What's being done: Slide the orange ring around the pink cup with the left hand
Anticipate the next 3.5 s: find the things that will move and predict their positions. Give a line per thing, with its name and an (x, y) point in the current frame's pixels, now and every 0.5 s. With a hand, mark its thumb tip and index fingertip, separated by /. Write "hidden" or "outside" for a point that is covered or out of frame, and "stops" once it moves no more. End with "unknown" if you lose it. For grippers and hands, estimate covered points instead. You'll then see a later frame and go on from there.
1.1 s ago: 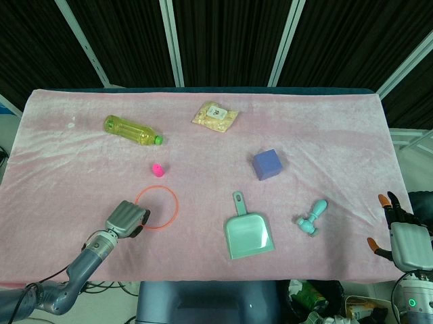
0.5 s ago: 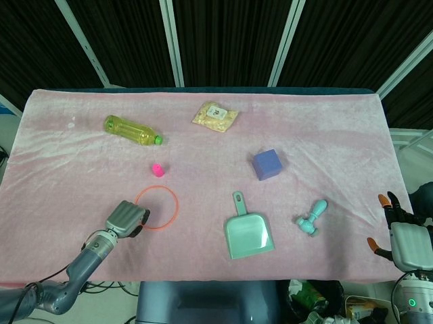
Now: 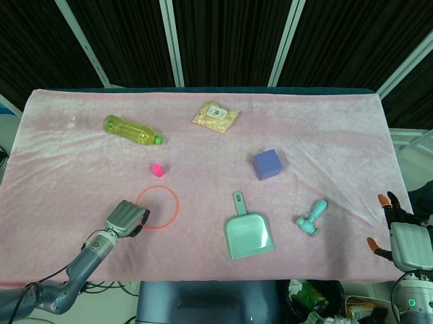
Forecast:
orange ring: (157, 207) (156, 207) (158, 200) (162, 178) (158, 161) (160, 168) stops
left hand: (141, 225)/(143, 223) (141, 225)/(142, 223) (143, 219)/(145, 217) (149, 198)/(150, 196) (147, 182)/(148, 179) (150, 193)/(153, 184) (142, 200)/(149, 180) (129, 198)/(136, 173)

